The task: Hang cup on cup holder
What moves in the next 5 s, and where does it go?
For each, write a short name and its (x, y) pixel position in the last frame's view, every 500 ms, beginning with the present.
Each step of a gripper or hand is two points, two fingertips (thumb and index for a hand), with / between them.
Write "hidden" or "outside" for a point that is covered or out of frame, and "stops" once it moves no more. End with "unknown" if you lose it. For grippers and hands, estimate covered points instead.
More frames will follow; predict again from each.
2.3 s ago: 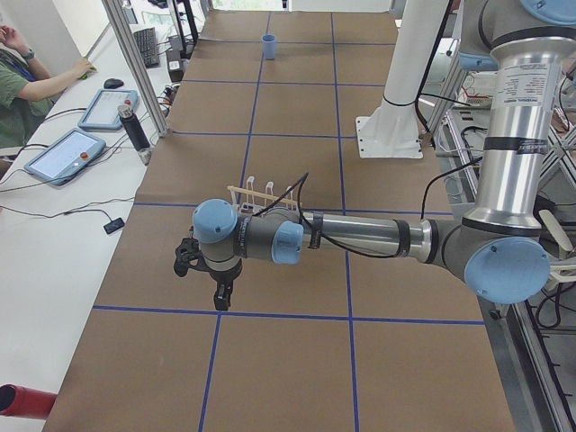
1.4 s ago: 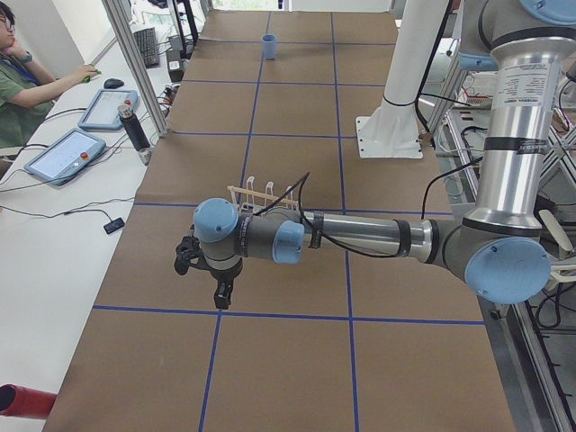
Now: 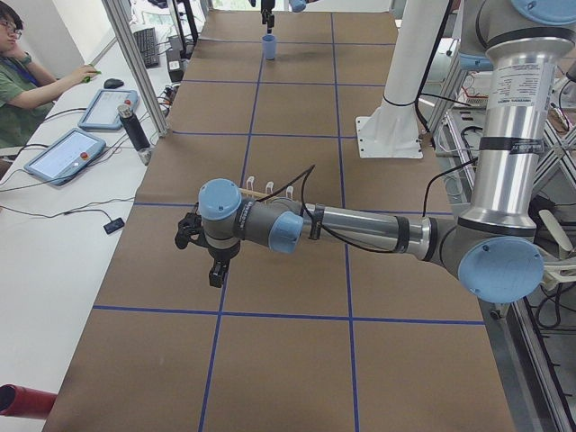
light blue cup: (269, 47) (269, 47) (269, 47) (267, 44) (264, 40) (262, 41) (260, 46) (270, 55) (287, 37) (297, 32) (308, 27)
robot's left gripper: (221, 281)/(231, 252) (220, 281)/(231, 252) (220, 281)/(232, 252) (221, 281)/(232, 252) (220, 281)/(232, 252) (218, 270)/(228, 241) (219, 232)/(224, 204) (225, 186)/(226, 156) (246, 125)/(241, 96) (286, 77)/(279, 49) (306, 56)/(298, 29)
robot's right gripper: (269, 36)/(264, 28) (269, 43)/(264, 35) (271, 45)/(266, 38) (270, 45)/(269, 44) (267, 37)/(267, 37) (257, 34)/(257, 34) (260, 42)/(260, 42) (272, 58)/(272, 59) (288, 44)/(288, 45) (304, 41)/(303, 43) (310, 40)/(310, 41)

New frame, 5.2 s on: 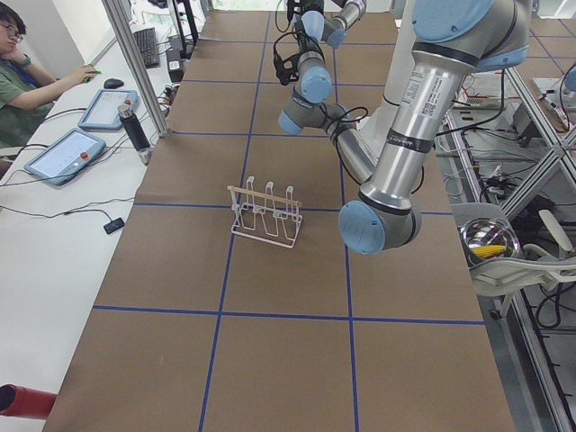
human hand on the left: (11, 50)/(15, 43) (11, 50)/(15, 43) (11, 50)/(15, 43) (11, 50)/(15, 43) (11, 50)/(15, 43) (11, 50)/(15, 43) (8, 47)/(11, 39) (2, 41)/(2, 32) (5, 46)/(6, 34) (21, 57)/(27, 44) (31, 64)/(40, 51)
robot's left gripper: (307, 54)/(300, 27) (311, 55)/(304, 29) (314, 54)/(307, 28) (317, 51)/(309, 26) (317, 50)/(310, 27) (317, 50)/(310, 27) (318, 47)/(313, 29) (320, 48)/(315, 29) (310, 58)/(305, 39) (283, 79)/(280, 59) (264, 99)/(263, 79)
robot's right gripper: (311, 39)/(311, 40) (312, 37)/(312, 39) (312, 38)/(312, 39) (313, 39)/(313, 40) (314, 38)/(314, 40) (314, 39)/(314, 40) (316, 38)/(315, 47) (316, 29)/(315, 51) (298, 25)/(296, 45) (261, 23)/(259, 33) (242, 20)/(239, 16)

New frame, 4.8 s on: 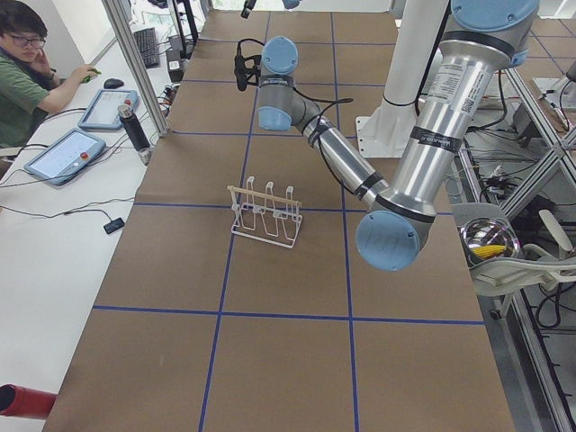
light blue cup: hidden (256, 104) (258, 124) (261, 146) (256, 153) (251, 160) (246, 166) (246, 171) (247, 176) (250, 184) (252, 189)
human hand on the left: (32, 64)/(40, 50) (30, 66)/(39, 53) (16, 58)/(21, 47) (0, 50)/(1, 40) (0, 48)/(0, 38) (0, 47)/(1, 37) (0, 45)/(1, 35) (1, 42)/(1, 33) stops
robot's left gripper: (270, 93)/(268, 73) (257, 111)/(257, 91) (253, 128)/(257, 112) (257, 143)/(263, 131) (251, 155)/(258, 145) (243, 162)/(251, 151) (241, 163)/(248, 152) (239, 167)/(248, 156) (240, 175)/(248, 164) (241, 184)/(251, 169) (232, 190)/(242, 172)
robot's right gripper: (246, 22)/(243, 22) (244, 16)/(239, 7) (255, 16)/(251, 6) (264, 18)/(261, 8) (267, 19)/(264, 10) stops

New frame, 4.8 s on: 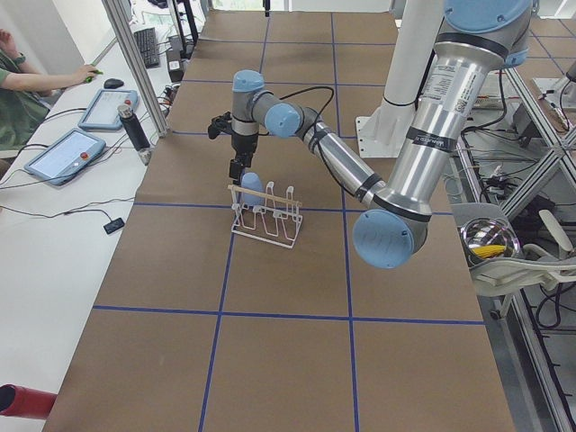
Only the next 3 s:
robot's left gripper: (237, 184)/(248, 168) (224, 218)/(235, 195) (235, 286)/(244, 256) (253, 336)/(260, 303) stops
robot's right gripper: (267, 20)/(265, 11) (274, 20)/(272, 11) (279, 14)/(279, 7) (281, 14)/(281, 7) stops

